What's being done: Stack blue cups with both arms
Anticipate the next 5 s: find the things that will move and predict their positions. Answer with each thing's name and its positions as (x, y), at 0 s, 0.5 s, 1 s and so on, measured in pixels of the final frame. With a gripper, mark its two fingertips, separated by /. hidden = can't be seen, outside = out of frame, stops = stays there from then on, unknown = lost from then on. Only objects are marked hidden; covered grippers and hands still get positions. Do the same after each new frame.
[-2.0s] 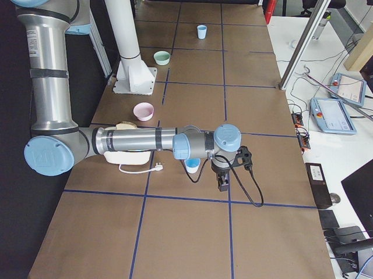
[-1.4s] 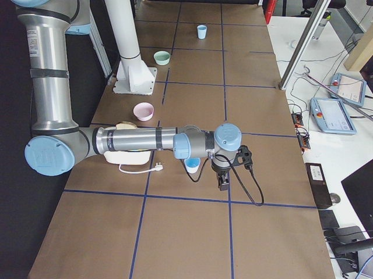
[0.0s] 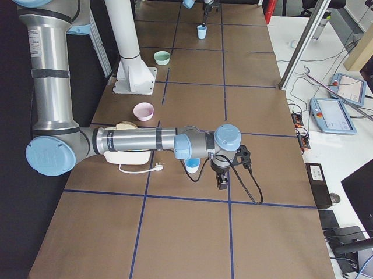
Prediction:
light blue cup: (202, 32) (203, 32) (204, 33) (203, 47) (202, 65) (200, 76) stops
robot's left gripper: (202, 21)/(201, 27) (201, 26)/(200, 31) (200, 31)/(200, 32) (206, 43)/(206, 43) (201, 67)/(201, 67) (196, 76)/(196, 77) (196, 76)/(196, 77) (196, 71)/(196, 75) (197, 54)/(198, 59) stops
robot's right gripper: (214, 166)/(219, 186) (212, 166)/(218, 184) (213, 165)/(218, 184) (213, 165)/(218, 183) (213, 163)/(218, 182) (212, 162)/(217, 181) (212, 162)/(216, 181) (212, 160)/(216, 179) (201, 156)/(203, 173) (191, 159)/(192, 175) (189, 163)/(189, 179)

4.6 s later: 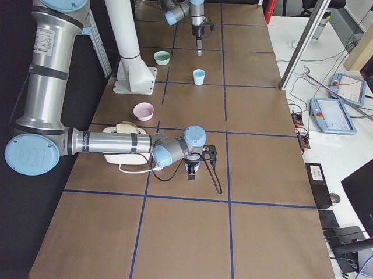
light blue cup: (192, 164) (192, 164) (195, 156) (203, 131) (207, 101) (201, 68) (198, 63) (199, 64) (200, 66) (200, 72) (199, 75)
robot's left gripper: (197, 53)/(198, 57) (197, 53)/(198, 57) (198, 53)/(198, 57) (198, 52)/(199, 56) (205, 46)/(206, 50) (213, 34)/(213, 38) stops
robot's right gripper: (190, 160)/(191, 176) (189, 165)/(189, 180) (192, 166)/(192, 170) (200, 144)/(200, 145) (210, 101)/(210, 102) (199, 73)/(199, 73) (195, 67)/(195, 67) (199, 69)/(199, 70) (199, 70)/(199, 71) (198, 72)/(198, 72) (198, 69)/(197, 75)

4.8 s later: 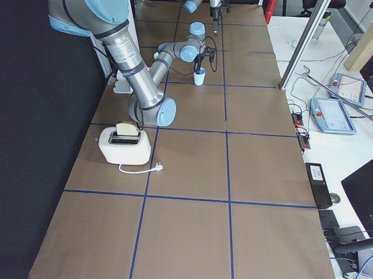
robot's left gripper: (214, 32)/(213, 37) (215, 31)/(213, 36) (221, 17)/(218, 22) outside/(222, 3) outside outside outside outside stops
robot's right gripper: (198, 71)/(197, 74) (202, 67)/(199, 78) (213, 97)/(212, 110) (218, 134)/(220, 150) (217, 160)/(221, 178) (215, 163)/(218, 182) (209, 170)/(212, 189) (205, 174)/(207, 193) (205, 174)/(207, 193) (208, 170)/(210, 190) (213, 170)/(215, 189)

